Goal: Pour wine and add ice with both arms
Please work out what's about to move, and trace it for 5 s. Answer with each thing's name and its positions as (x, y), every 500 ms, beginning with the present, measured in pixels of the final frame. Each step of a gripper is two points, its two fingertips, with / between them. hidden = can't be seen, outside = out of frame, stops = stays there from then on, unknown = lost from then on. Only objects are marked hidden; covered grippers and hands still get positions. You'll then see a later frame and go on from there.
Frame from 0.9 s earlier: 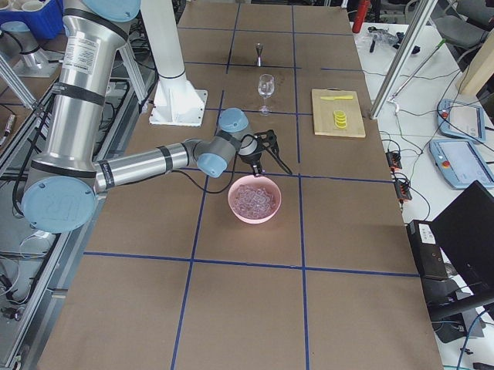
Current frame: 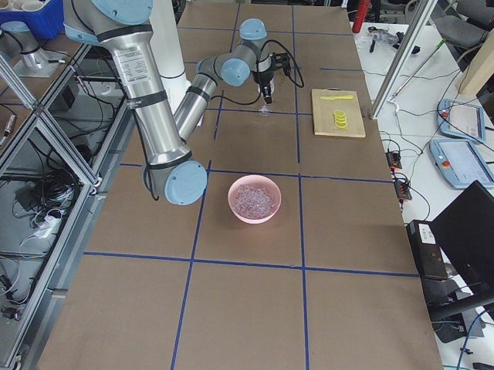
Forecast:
clear ice cube: (269, 103) (267, 93) (265, 83) (264, 75) (264, 78) (264, 83) (265, 91) hidden hidden hidden hidden
robot's right gripper: (268, 97)/(269, 103) (267, 75)/(267, 80) (264, 72)/(264, 76) (265, 73)/(265, 77) (264, 68)/(265, 79) (265, 69)/(265, 81) (275, 85)/(277, 98) (288, 119)/(296, 132) (294, 150)/(305, 167) (276, 200)/(284, 223) (252, 233)/(254, 261)

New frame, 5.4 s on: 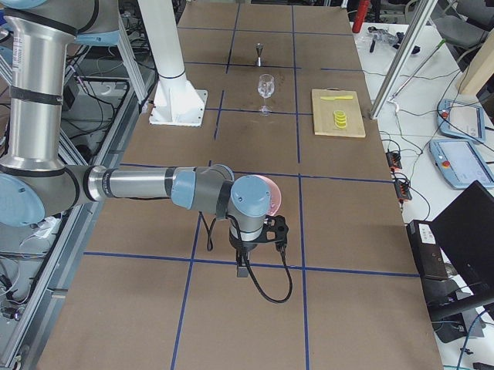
robot's right gripper: (241, 242)/(241, 271) (248, 244)/(247, 273) (256, 242)/(257, 269) stops

